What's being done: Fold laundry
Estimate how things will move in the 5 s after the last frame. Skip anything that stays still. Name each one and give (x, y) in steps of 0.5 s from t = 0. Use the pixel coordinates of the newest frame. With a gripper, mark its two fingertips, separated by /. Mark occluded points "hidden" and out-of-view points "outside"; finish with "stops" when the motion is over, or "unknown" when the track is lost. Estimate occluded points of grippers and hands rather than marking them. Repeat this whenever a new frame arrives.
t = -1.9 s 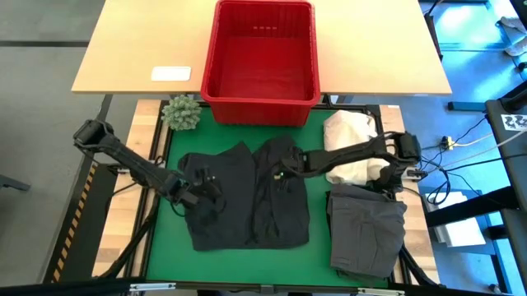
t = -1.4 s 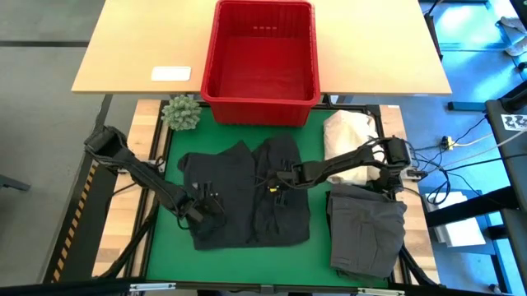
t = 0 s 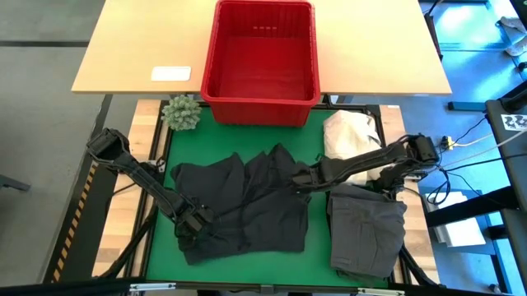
left gripper: (194, 246)/(213, 232) (197, 242)/(216, 225) (212, 224)/(226, 196) (214, 208)/(223, 182) (215, 198)/(221, 173) (213, 198)/(220, 172) (227, 190)/(233, 165) (247, 178)/(248, 157) (259, 171)/(257, 152) (259, 170)/(257, 155) (257, 164)/(256, 157)
right gripper: (293, 178)/(298, 197) (278, 166)/(282, 188) (275, 157)/(278, 178) (282, 160)/(285, 171) (290, 162)/(292, 166) (298, 156)/(300, 161) (293, 166)/(297, 183) (292, 179)/(298, 199) (292, 187)/(299, 207) stops

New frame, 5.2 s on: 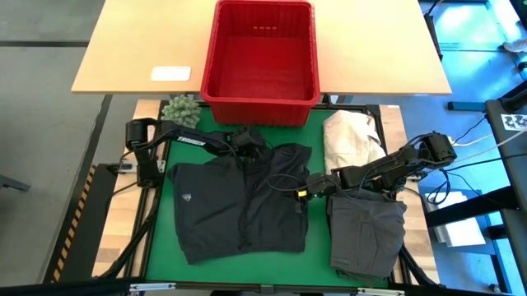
black shorts: (241, 203) (241, 202) (241, 202) (241, 202) (241, 201) (241, 197) (241, 194) stops
left gripper: (256, 161)/(255, 158) (254, 160)/(254, 156) (253, 164)/(251, 151) (261, 162)/(258, 146) (260, 158)/(257, 146) (254, 153)/(252, 145) (248, 148)/(247, 144) (244, 154)/(243, 141) (240, 160)/(240, 139) (218, 196)/(229, 173) (207, 219)/(223, 197)
right gripper: (292, 187)/(299, 207) (296, 191)/(303, 211) (297, 192)/(304, 212) (297, 192)/(304, 212) (297, 192)/(304, 212) (297, 192)/(304, 212) (297, 192)/(304, 212) (297, 192)/(304, 212) (297, 192)/(304, 212) (291, 198)/(299, 220) (290, 203)/(298, 225)

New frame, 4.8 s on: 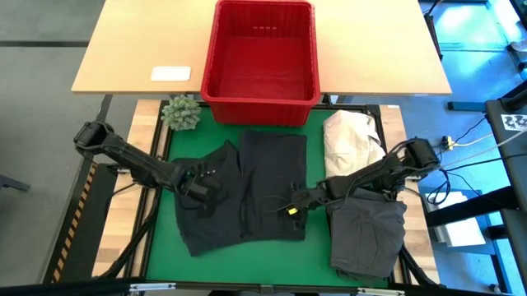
black shorts: (240, 191) (245, 191) (249, 191) (250, 192) (250, 190) (249, 185) (249, 185) (253, 185) (257, 193) stops
left gripper: (209, 215)/(225, 193) (203, 225)/(220, 203) (210, 229)/(226, 206) (206, 217)/(221, 193) (205, 223)/(221, 198) (206, 232)/(221, 207) (206, 213)/(219, 189) (202, 209)/(216, 186) (202, 233)/(218, 210) (205, 233)/(221, 210) (217, 202)/(228, 176)
right gripper: (287, 203)/(296, 225) (293, 203)/(301, 225) (284, 203)/(292, 225) (280, 208)/(290, 230) (282, 207)/(293, 229) (282, 198)/(292, 220) (268, 204)/(279, 226) (267, 209)/(278, 230) (280, 209)/(291, 229) (287, 206)/(297, 227) (283, 204)/(293, 226)

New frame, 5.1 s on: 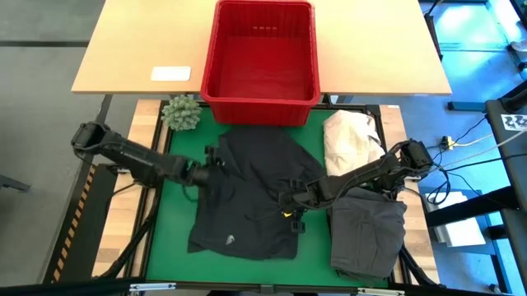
black shorts: (257, 197) (257, 197) (256, 198) (253, 207) (252, 212) (251, 213) (254, 210) (260, 205) stops
left gripper: (220, 194)/(230, 168) (234, 163)/(233, 139) (225, 172)/(226, 150) (224, 189)/(230, 168) (225, 193)/(231, 171) (225, 180)/(229, 158) (219, 171)/(219, 150) (220, 175)/(221, 154) (219, 188)/(222, 166) (217, 201)/(224, 178) (217, 204)/(224, 181)
right gripper: (282, 204)/(292, 226) (282, 204)/(292, 226) (283, 204)/(293, 226) (285, 201)/(294, 223) (287, 187)/(294, 209) (289, 178)/(295, 200) (301, 164)/(306, 187) (304, 153)/(307, 172) (303, 163)/(306, 183) (302, 172)/(306, 194) (301, 174)/(306, 196)

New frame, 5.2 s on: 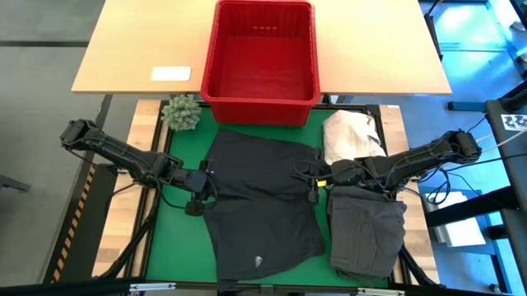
left gripper: (217, 204)/(224, 181) (217, 204)/(224, 181) (217, 204)/(224, 181) (220, 204)/(228, 181) (223, 211)/(232, 189) (214, 244)/(229, 223) (208, 267)/(226, 248) (208, 273)/(226, 253) (214, 270)/(230, 251) (219, 268)/(234, 248) (219, 256)/(224, 250)

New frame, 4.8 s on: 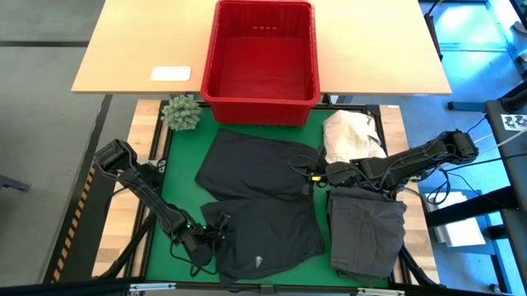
left gripper: (221, 257)/(226, 252) (216, 254)/(221, 247) (203, 264)/(217, 244) (206, 265)/(219, 246) (206, 267)/(219, 248) (209, 266)/(223, 248) (217, 265)/(229, 248) (224, 259)/(230, 251) (225, 258)/(228, 254) stops

